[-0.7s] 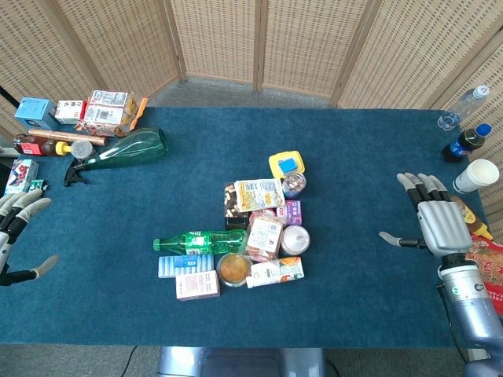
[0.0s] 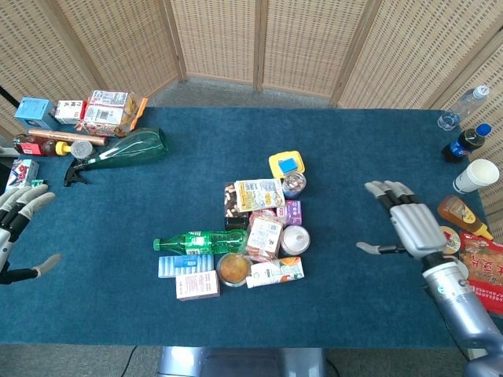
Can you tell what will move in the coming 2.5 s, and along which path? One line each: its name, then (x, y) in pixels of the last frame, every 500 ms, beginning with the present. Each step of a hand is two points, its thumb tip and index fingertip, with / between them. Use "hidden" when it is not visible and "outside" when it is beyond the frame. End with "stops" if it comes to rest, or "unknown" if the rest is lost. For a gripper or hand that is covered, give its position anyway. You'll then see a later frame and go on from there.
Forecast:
left robot hand: (61, 255)/(55, 195) (64, 257)/(59, 195) (71, 259)/(68, 197) (74, 262)/(71, 200) stops
right robot hand: (357, 244)/(365, 185) (312, 251)/(306, 192) (280, 260)/(272, 207) (274, 258)/(267, 207) (272, 260)/(264, 211) (271, 258)/(265, 211)

